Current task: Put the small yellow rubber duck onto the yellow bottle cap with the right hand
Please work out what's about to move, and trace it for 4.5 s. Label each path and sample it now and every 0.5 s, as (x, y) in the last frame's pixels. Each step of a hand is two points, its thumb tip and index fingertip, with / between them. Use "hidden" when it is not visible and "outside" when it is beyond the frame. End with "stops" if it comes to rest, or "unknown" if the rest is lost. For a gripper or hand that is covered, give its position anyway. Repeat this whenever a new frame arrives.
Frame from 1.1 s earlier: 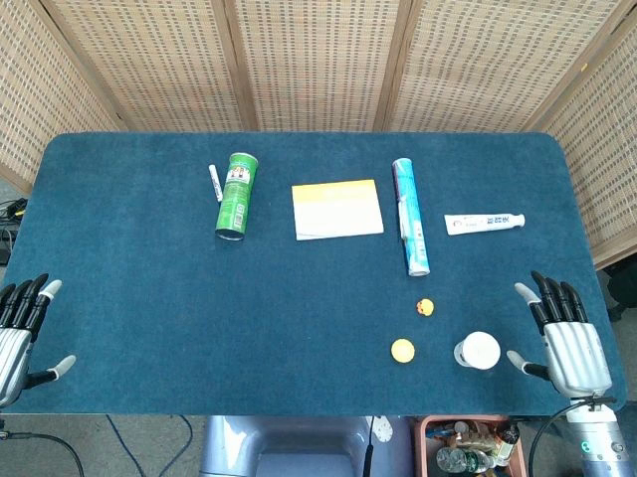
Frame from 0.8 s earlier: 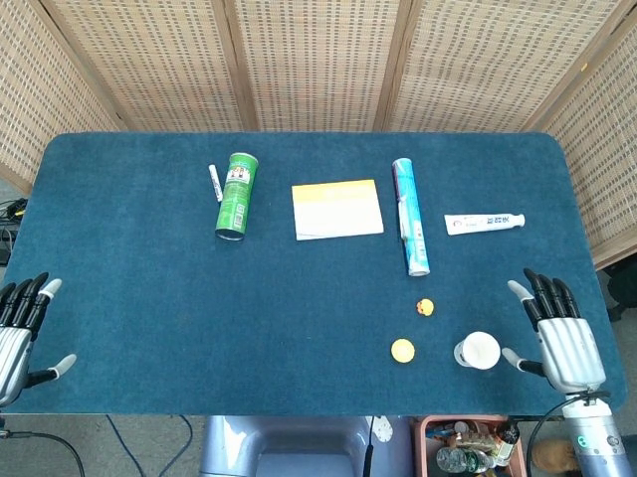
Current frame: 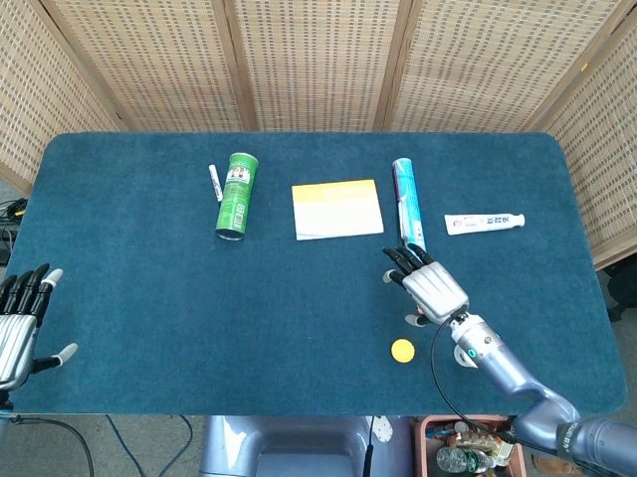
small yellow rubber duck: (425, 307) hidden (425, 307) (419, 304) (413, 303) hidden hidden hidden hidden (402, 350)
right robot hand: (407, 318)/(385, 279) (420, 317)/(399, 290) (426, 313)/(413, 298) (422, 310)/(410, 298) (407, 324)/(394, 314) (394, 348)/(379, 342) (393, 352)/(381, 348) (399, 354)/(386, 350) (401, 357)/(373, 340) (429, 350)/(399, 306)

